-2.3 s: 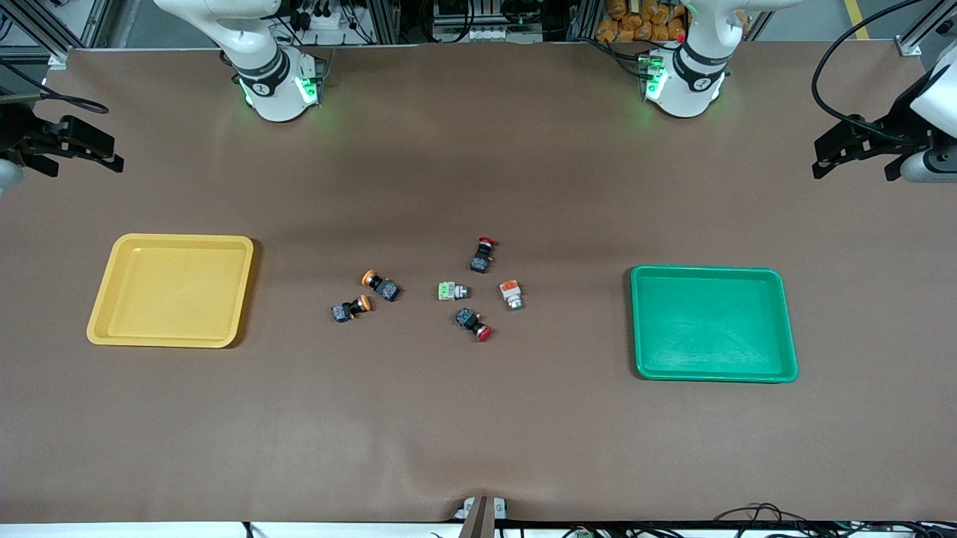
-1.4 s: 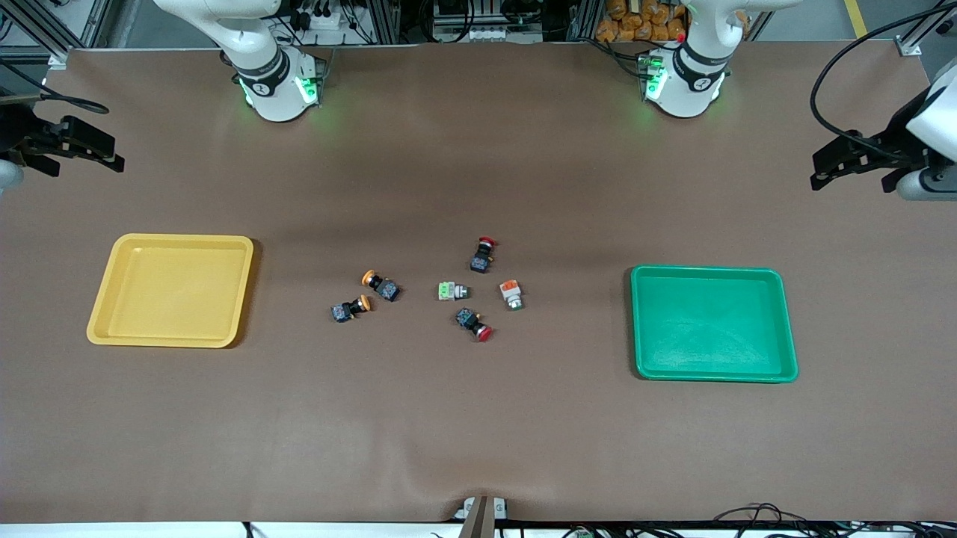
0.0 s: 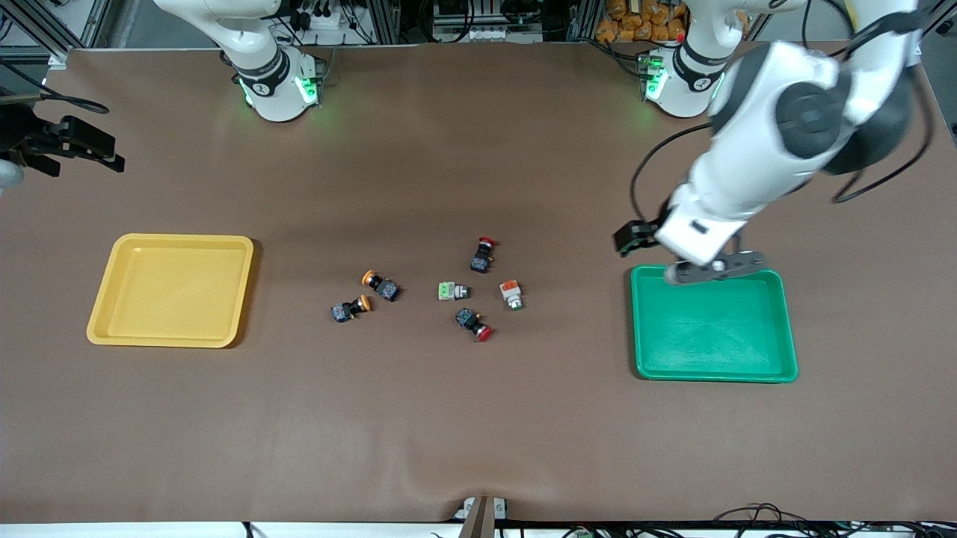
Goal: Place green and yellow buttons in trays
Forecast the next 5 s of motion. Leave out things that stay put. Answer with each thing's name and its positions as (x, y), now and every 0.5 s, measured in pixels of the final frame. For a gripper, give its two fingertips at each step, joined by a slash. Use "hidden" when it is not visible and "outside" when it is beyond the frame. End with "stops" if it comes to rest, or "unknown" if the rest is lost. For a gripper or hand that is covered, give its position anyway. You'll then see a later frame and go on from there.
white button with orange block: (511, 294) (511, 294) (511, 294) hidden hidden hidden hidden hidden hidden (706, 326) (712, 325)
robot's left gripper: (624, 253)/(674, 246) (565, 263)/(612, 257) (534, 276)/(577, 272) (508, 288)/(547, 280) (495, 292)/(532, 283) (495, 298)/(525, 289) (500, 298)/(516, 294) (523, 315)/(539, 309) (598, 326)/(616, 319) (674, 328)/(692, 320) (702, 322)/(719, 315)
robot's right gripper: (61, 171)/(121, 166) (61, 171)/(121, 166) (63, 171)/(122, 166) (96, 193)/(154, 183) (156, 234)/(209, 222) (182, 255)/(233, 244) (215, 268)/(261, 281) (259, 268)/(298, 294) (290, 290)/(314, 326) (310, 295)/(330, 330) (320, 298)/(337, 332)

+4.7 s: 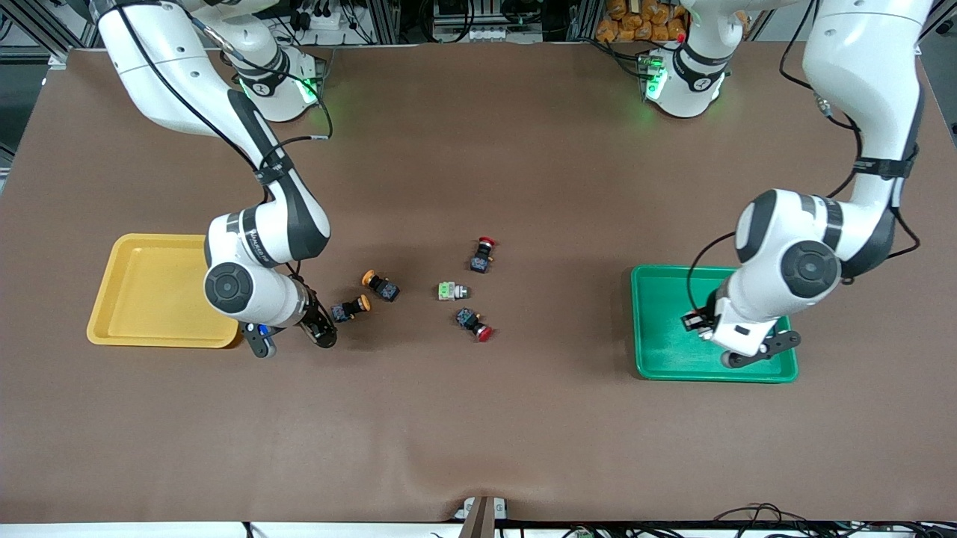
white button with orange block: (706, 326) (714, 324) (732, 324) stops
yellow-capped black button: (351, 308) (351, 308) (351, 308) (351, 308) (348, 311) (283, 303) (218, 295) (181, 296) (193, 310) stops
robot's left gripper: (693, 325)/(711, 319) (703, 324)/(719, 317) (724, 323)/(740, 318) (720, 326)/(738, 320) (719, 331)/(756, 319) (694, 323)/(735, 312) (620, 322)/(659, 305) (546, 318)/(580, 294) (502, 320)/(529, 289) (467, 315)/(489, 283) (451, 310)/(467, 277)
robot's right gripper: (312, 296)/(332, 331) (324, 298)/(342, 332) (329, 297)/(347, 329) (341, 304)/(350, 321) (338, 308)/(346, 323) (269, 302)/(277, 318) (193, 296)/(205, 309) (162, 294)/(176, 304) (167, 289)/(192, 306) (218, 283)/(251, 308) (294, 269)/(330, 292)

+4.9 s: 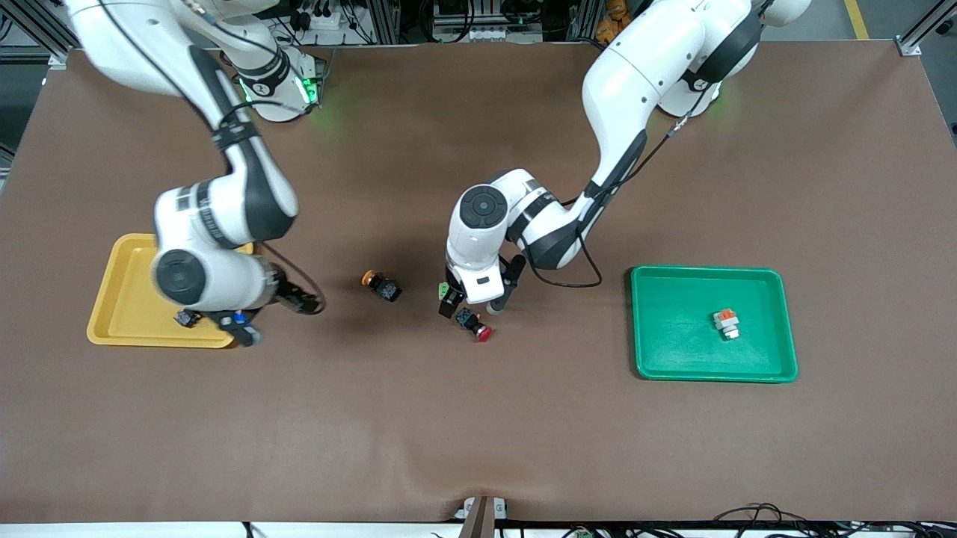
white button with green block: (453, 291) hidden hidden hidden hidden (449, 293) (450, 289) (482, 301) (569, 319) (663, 324) (687, 323)
robot's left gripper: (451, 311)/(469, 278) (448, 307)/(460, 273) (446, 303)/(459, 270) (446, 305)/(458, 272) (446, 303)/(456, 277) (446, 300)/(452, 285) (448, 299)/(454, 283) (488, 309)/(497, 293) (570, 325)/(580, 310) (664, 333)/(676, 320) (682, 328)/(695, 318)
robot's right gripper: (278, 272)/(312, 298) (311, 271)/(351, 285) (328, 279)/(368, 283) (324, 296)/(364, 284) (326, 308)/(362, 285) (344, 315)/(377, 289) (362, 301)/(392, 274) (370, 300)/(399, 273) (370, 299)/(398, 273) (379, 293)/(391, 282) (353, 286)/(367, 274)

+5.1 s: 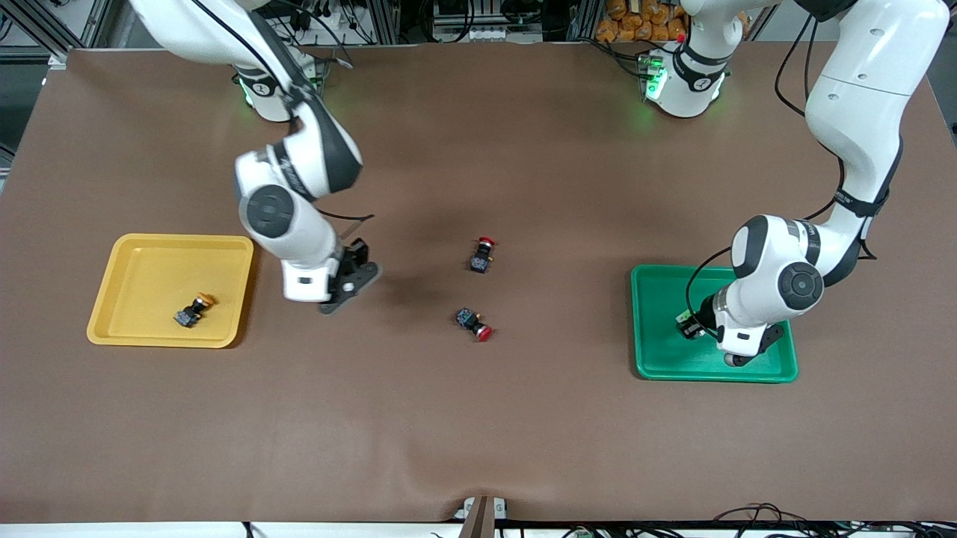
yellow-capped black button: hidden hidden hidden (183, 311) (200, 315) (217, 318) stops
robot's left gripper: (684, 329)/(696, 319) (683, 336)/(713, 316) (714, 326)/(752, 303) (749, 310)/(796, 288) (804, 279)/(862, 262) (853, 252)/(917, 242) (861, 223)/(928, 215) (862, 203)/(928, 196) (839, 201)/(905, 196) stops
robot's right gripper: (340, 286)/(355, 273) (237, 303)/(256, 293) (152, 315)/(172, 311) (161, 317)/(187, 312) (134, 316)/(179, 308) (91, 278)/(145, 271) (60, 177)/(118, 173) (55, 148)/(117, 148) (65, 173)/(125, 172) stops

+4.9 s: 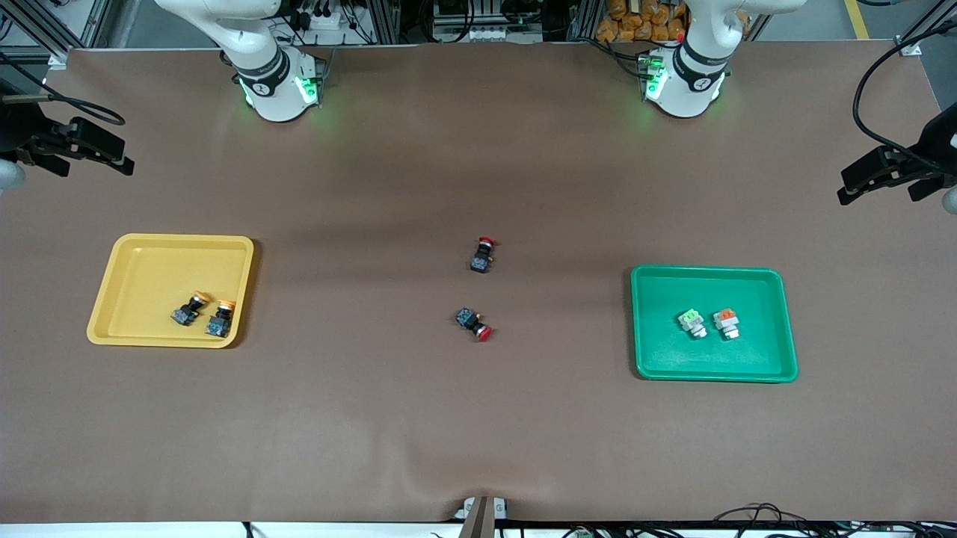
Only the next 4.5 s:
robot's left gripper: (842, 201)/(908, 196) (844, 201)/(910, 196) (860, 202)/(925, 194) (863, 199)/(927, 191) (847, 198)/(911, 192) (822, 195)/(886, 191) (829, 195)/(894, 190) (833, 195)/(898, 190) (832, 192)/(897, 187) (813, 174)/(878, 172)

